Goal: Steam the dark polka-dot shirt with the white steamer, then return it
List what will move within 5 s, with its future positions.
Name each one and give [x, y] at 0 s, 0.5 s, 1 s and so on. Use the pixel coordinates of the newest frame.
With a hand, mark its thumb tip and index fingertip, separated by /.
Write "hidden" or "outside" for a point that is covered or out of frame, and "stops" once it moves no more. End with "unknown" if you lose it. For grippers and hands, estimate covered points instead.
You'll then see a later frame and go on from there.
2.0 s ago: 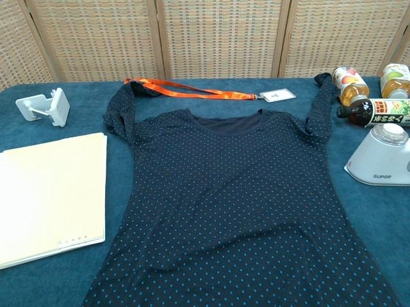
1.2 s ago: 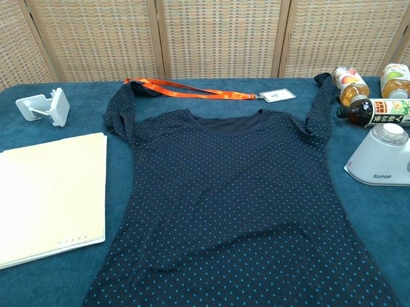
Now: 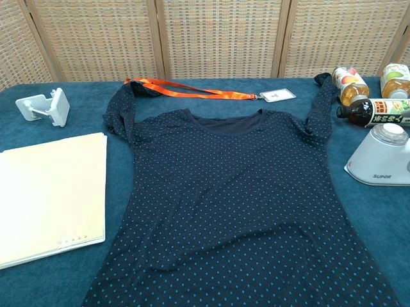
white handheld steamer: [394, 156] [395, 155] [387, 146] [366, 107] [303, 100] [206, 150] [208, 178] [272, 157] [286, 159] [258, 175] [234, 200]
silver five-fingered robot hand: [409, 128]/[402, 114] [409, 127]/[397, 111] [409, 136]/[402, 123] [396, 105]/[388, 85] [336, 98]/[318, 75] [236, 139]/[215, 120] [236, 162]/[212, 143] [300, 148]/[277, 127] [314, 150]/[291, 130] [286, 166]/[264, 145] [270, 185]/[244, 166]

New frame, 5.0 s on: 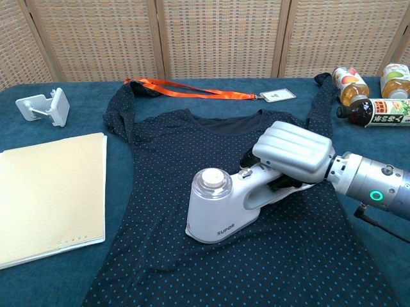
white handheld steamer: [234, 200] [276, 185] [300, 180] [282, 213] [268, 246] [304, 209] [330, 191] [303, 227] [299, 242] [326, 192] [355, 131]
silver five-fingered robot hand: [270, 185]/[244, 166] [308, 170]/[281, 153] [331, 166]/[304, 149] [316, 191]/[285, 175] [308, 212]/[270, 197] [340, 183]/[305, 168] [360, 171]/[330, 154] [339, 198]/[302, 182] [337, 207]/[297, 193] [362, 168]/[329, 153] [392, 118]/[367, 99]

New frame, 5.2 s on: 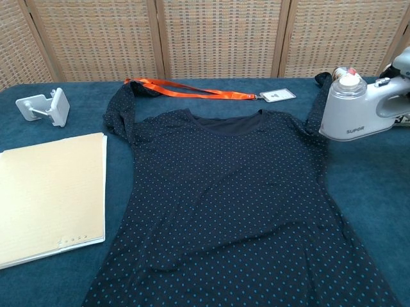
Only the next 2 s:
white handheld steamer: [366, 106] [385, 119] [393, 128] stops
silver five-fingered robot hand: [404, 97]/[382, 78] [409, 104]/[399, 85] [409, 99]/[401, 80] outside outside

